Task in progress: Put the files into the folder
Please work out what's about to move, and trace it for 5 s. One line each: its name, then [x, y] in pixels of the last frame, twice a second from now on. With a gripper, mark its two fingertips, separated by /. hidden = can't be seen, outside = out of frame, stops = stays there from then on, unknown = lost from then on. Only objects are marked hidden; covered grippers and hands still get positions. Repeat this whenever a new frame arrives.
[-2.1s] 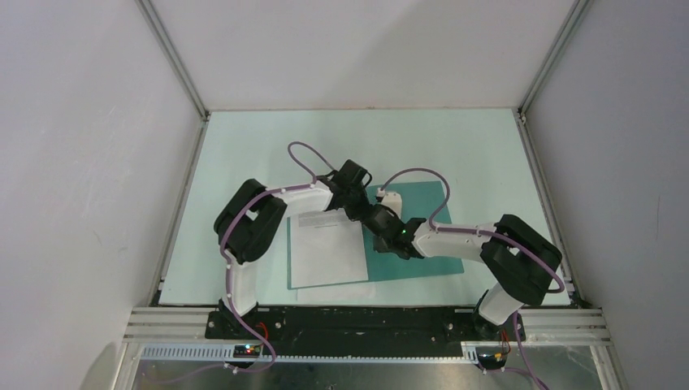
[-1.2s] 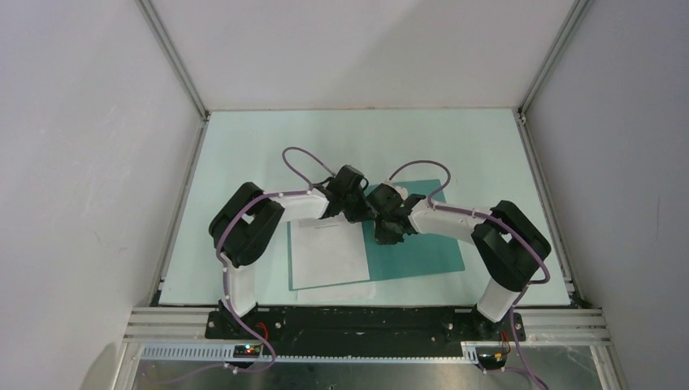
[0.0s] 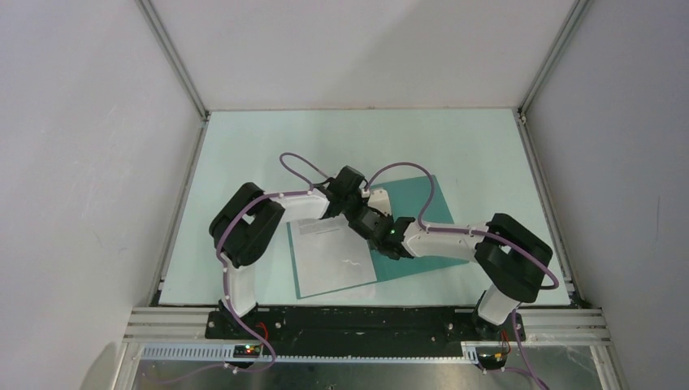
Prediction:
open teal folder with clip and page: [372, 234] [372, 234] [372, 234] [373, 234] [374, 234] [376, 234] [379, 234] [382, 234] [383, 232] [386, 228] [388, 222]
robot's left gripper: [374, 218]/[374, 218] [374, 219]/[374, 219] [376, 219]/[376, 219] [376, 219]/[376, 219] [376, 219]/[376, 219] [378, 220]/[378, 220] [381, 219]/[381, 219] [382, 218]/[382, 218] [386, 216]/[386, 216] [393, 208]/[393, 208] [371, 185]/[387, 184]
robot's right gripper: [379, 236]/[381, 236] [380, 236]/[381, 236] [382, 239]/[382, 239] [383, 241]/[383, 241] [385, 241]/[386, 241] [398, 236]/[398, 236] [401, 233]/[402, 233] [396, 226]/[399, 226] [393, 215]/[405, 216] [396, 233]/[402, 234] [390, 221]/[395, 223]

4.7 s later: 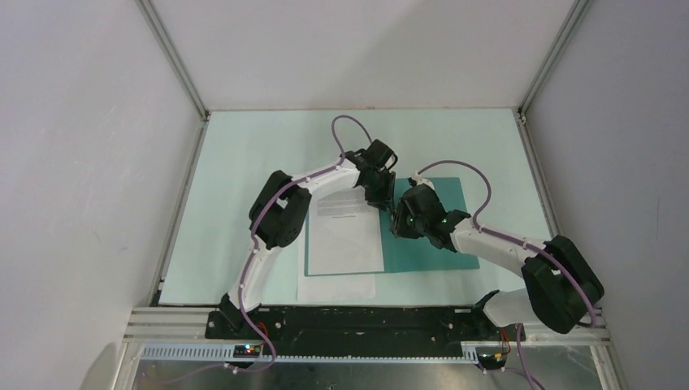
open teal folder with clip and page: [388, 226] [388, 219] [388, 219] [388, 219] [388, 219] [386, 216] [387, 203] [390, 187] [391, 181] stops
robot's left gripper: [386, 208]/[393, 208] [349, 176]/[367, 173] [322, 218]/[342, 216] [286, 233]/[306, 222] [283, 268]/[299, 256] [293, 279]/[299, 275] [307, 275]/[307, 275] [308, 276]/[308, 276] [299, 269]/[308, 267] [294, 265]/[301, 263] [301, 264]/[303, 263]
robot's right gripper: [391, 228]/[396, 229] [388, 207]/[393, 209] [378, 191]/[387, 195] [368, 195]/[385, 197] [364, 271]/[384, 268] [363, 260]/[380, 259] [360, 247]/[375, 248] [360, 218]/[377, 221] [357, 257]/[380, 259] [347, 267]/[370, 271] [337, 260]/[355, 267]

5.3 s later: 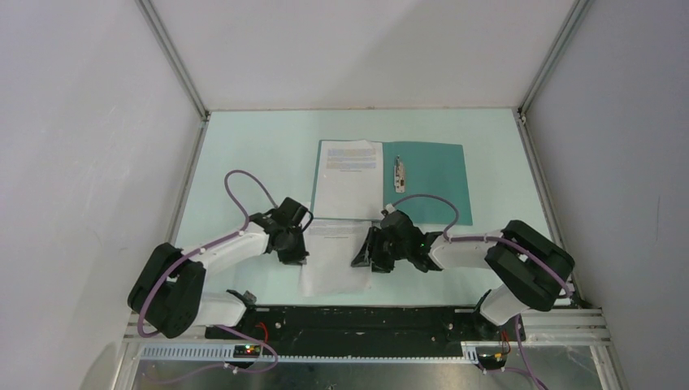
white printed paper sheet: [337, 248] [339, 248] [341, 248] [341, 248] [342, 247] [345, 245] [347, 246] [350, 248] stops
robot's left gripper: [302, 263]/[305, 263] [304, 263]/[306, 262] [306, 262]/[307, 262] [306, 262]/[307, 262] [305, 261]/[309, 260] [288, 264]/[312, 249] [308, 278]/[321, 253] [323, 274]/[332, 250] [328, 261]/[331, 250] [332, 273]/[340, 255] [337, 262]/[340, 254]
robot's right gripper: [352, 263]/[362, 267] [357, 262]/[365, 266] [368, 276]/[388, 285] [368, 284]/[379, 292] [371, 287]/[372, 288] [371, 251]/[371, 251] [374, 249]/[374, 249] [376, 249]/[376, 249] [383, 252]/[383, 252] stops

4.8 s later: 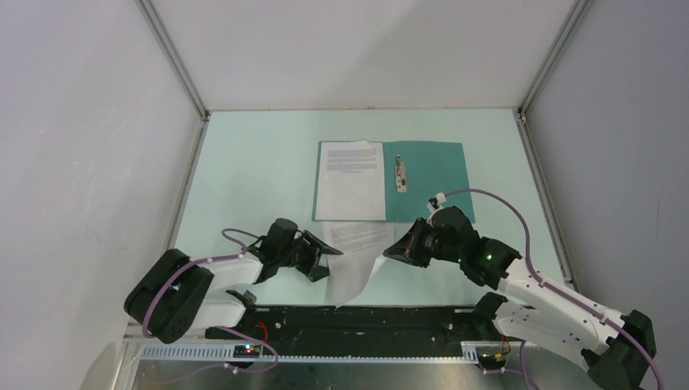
white printed paper sheet: [354, 251] [354, 248] [350, 232] [348, 186] [361, 174] [371, 182] [373, 191] [378, 195] [377, 200] [444, 180] [482, 191]
robot's left gripper: [335, 270]/[342, 253] [337, 256]/[337, 256] [338, 218]/[338, 218] [345, 171]/[345, 171] [353, 158]/[353, 158] [346, 164]/[346, 164] [344, 172]/[344, 172] [347, 179]/[347, 179] [348, 183]/[348, 183] [351, 179]/[370, 174] [394, 161]/[405, 160]
robot's right gripper: [385, 253]/[385, 253] [385, 259]/[398, 267] [393, 240]/[411, 253] [394, 193]/[395, 203] [388, 167]/[381, 173] [403, 172]/[391, 172] [397, 184]/[395, 186] [398, 197]/[398, 198] [400, 202]/[400, 202] [452, 177]/[452, 177] [481, 192]/[481, 192]

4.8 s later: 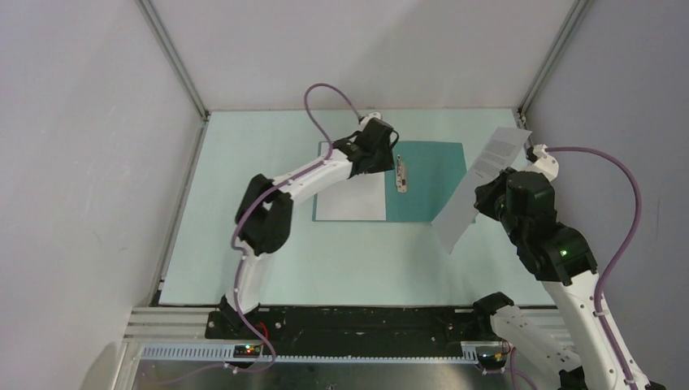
open teal folder with clip and page: [392, 181] [392, 181] [391, 182] [379, 193] [362, 214] [345, 238] stops
white printed paper sheet: [481, 190] [483, 196] [483, 197] [477, 198] [453, 196] [410, 206] [399, 235] [393, 241] [392, 235] [396, 226] [399, 218]
robot's left gripper: [380, 166]/[393, 164] [403, 165]/[412, 164] [401, 174]/[409, 173] [402, 174]/[402, 174] [375, 200]/[375, 200] [356, 230]/[356, 230] [354, 229]/[367, 229] [329, 220]/[335, 218] [333, 234]/[333, 234] stops
robot's right gripper: [478, 188]/[478, 188] [482, 195]/[482, 195] [482, 197]/[482, 197] [482, 199]/[482, 199] [458, 194]/[458, 194] [416, 194]/[416, 194] [418, 238]/[418, 238] [411, 241]/[411, 241] [408, 230]/[408, 230] [412, 222]/[412, 222] [422, 216]/[422, 216]

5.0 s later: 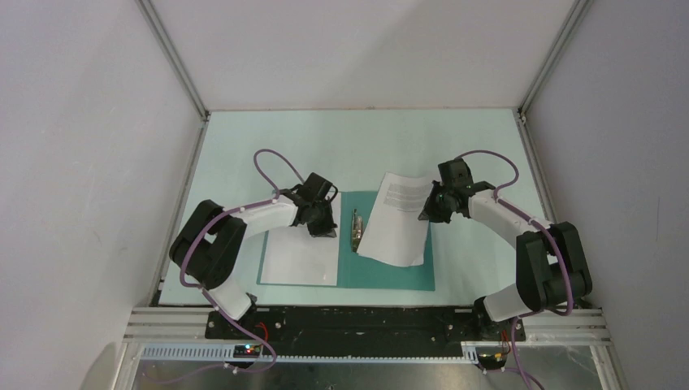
white printed paper sheet: [398, 219] [409, 207] [416, 203] [410, 204] [403, 210] [404, 217] [406, 224] [409, 232] [410, 237] [410, 239] [410, 243]
robot's right gripper: [421, 217]/[421, 217] [432, 207]/[432, 207] [433, 215]/[433, 215] [430, 208]/[430, 208] [424, 218]/[424, 218] [427, 227]/[427, 227] [427, 234]/[427, 234] [428, 242]/[428, 242] [428, 250]/[428, 250] [429, 253]/[429, 253] [430, 259]/[430, 259]

